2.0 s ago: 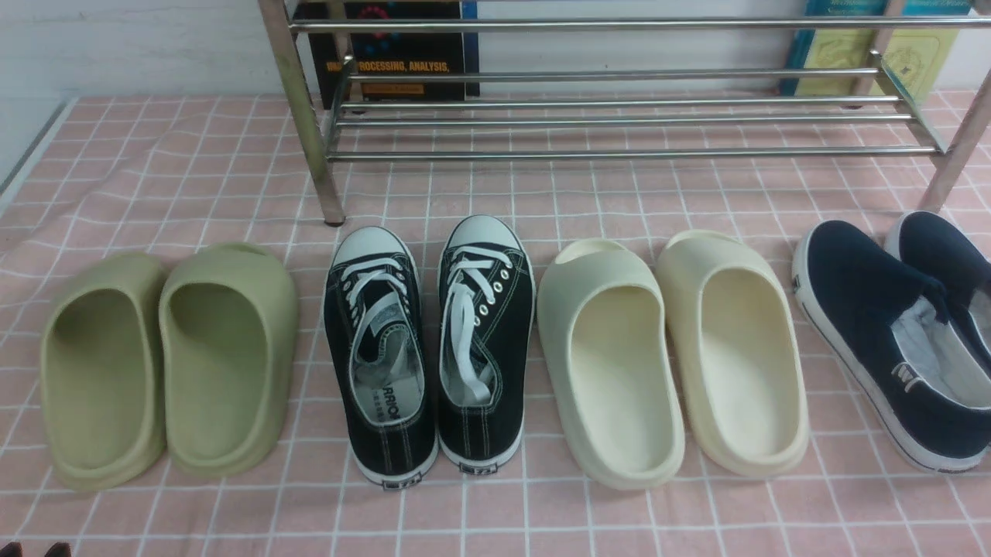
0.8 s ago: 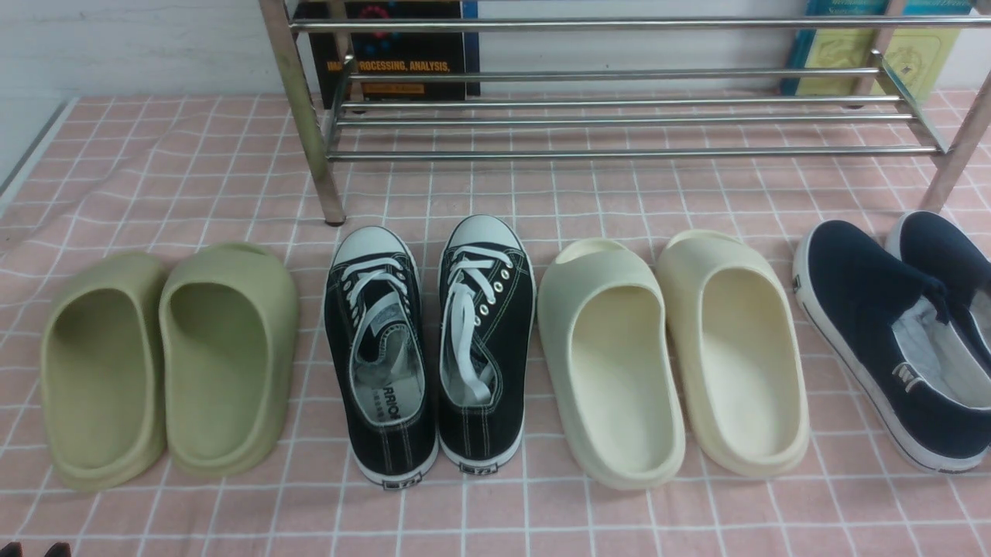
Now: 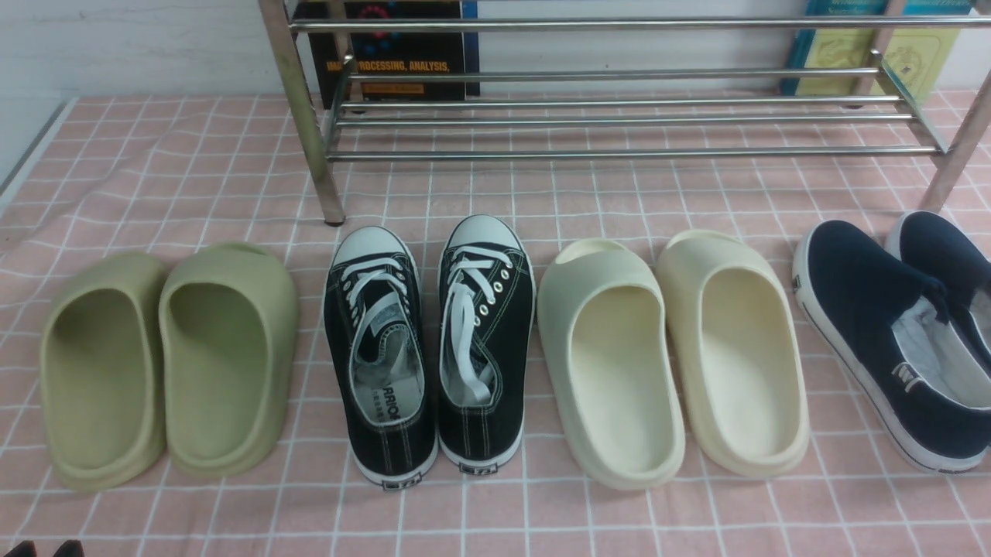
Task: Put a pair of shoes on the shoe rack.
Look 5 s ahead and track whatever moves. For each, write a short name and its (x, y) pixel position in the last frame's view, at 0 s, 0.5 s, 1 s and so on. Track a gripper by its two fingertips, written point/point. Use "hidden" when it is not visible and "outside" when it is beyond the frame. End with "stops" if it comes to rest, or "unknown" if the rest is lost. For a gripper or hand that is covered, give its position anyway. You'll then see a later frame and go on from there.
black lace-up sneaker: (381, 357) (381, 357) (381, 357) (381, 357) (382, 357) (382, 357) (378, 333) (381, 188) (412, 127) stops
robot's left gripper: (32, 553)/outside (90, 524)/(100, 506) (48, 473)/(58, 460) outside (195, 321)/(251, 329) (336, 391)/(397, 390) (356, 367)/(357, 367) (357, 195)/(359, 195) (405, 116)/(407, 115) (389, 120)/(419, 112) (306, 73)/(321, 74)

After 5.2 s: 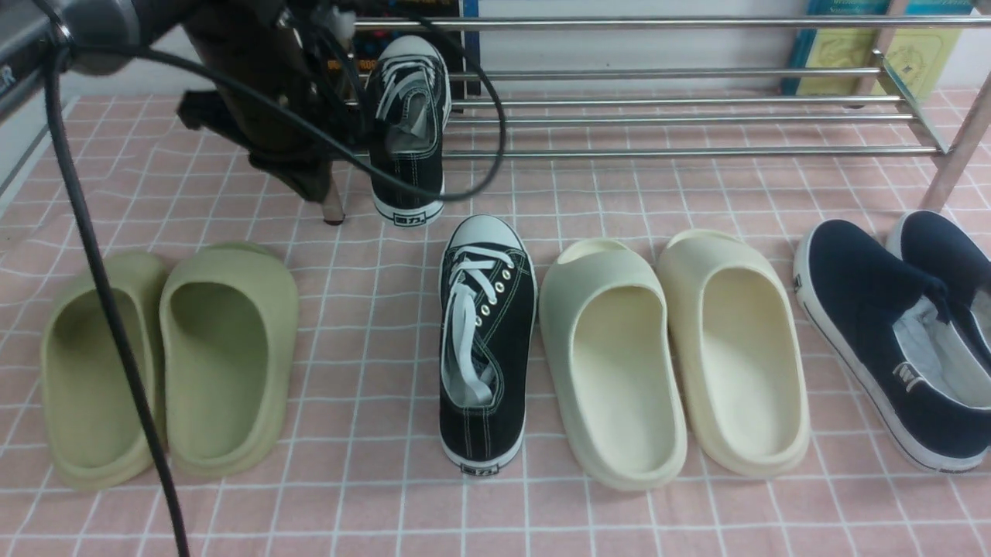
black lace-up sneaker: (485, 345) (485, 345) (485, 345) (485, 345) (485, 345) (485, 345) (485, 345) (484, 345) (498, 287) (511, 169) (492, 124)
robot's left gripper: (347, 181)/(348, 181) (393, 265)/(393, 265) (414, 232)/(414, 232) (409, 218)/(410, 218) (389, 184)/(390, 184) (290, 219)/(293, 219) (398, 350)/(410, 353) (439, 344)/(500, 353) (464, 330)/(466, 330) (494, 170)/(495, 170) (494, 101)/(496, 101)

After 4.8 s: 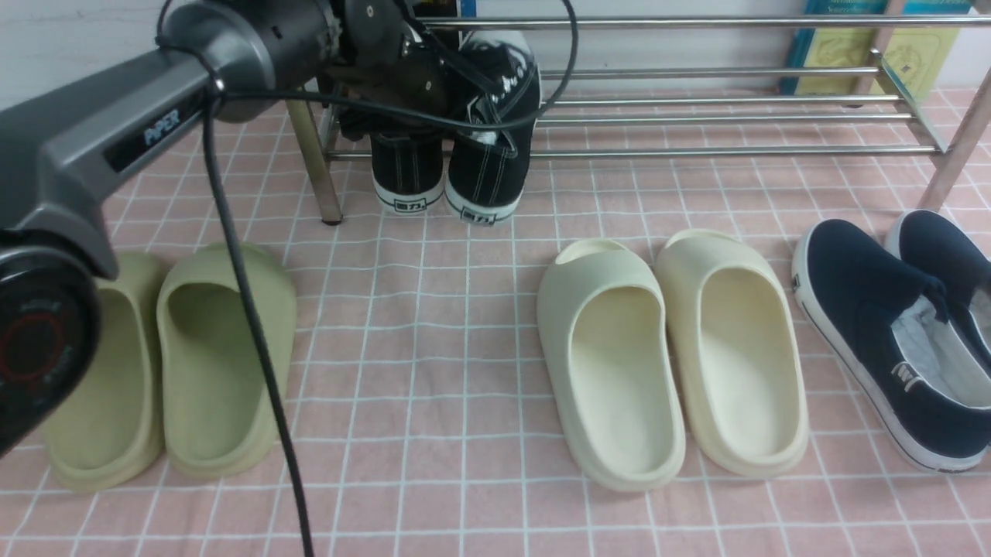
robot's left gripper: (497, 114)/(499, 114) (487, 101)/(500, 94) (417, 48)/(458, 47) (531, 212)/(532, 212) (533, 184)/(534, 184) outside (56, 143)/(60, 144) outside outside (4, 513)/(6, 513) (40, 554)/(43, 554)

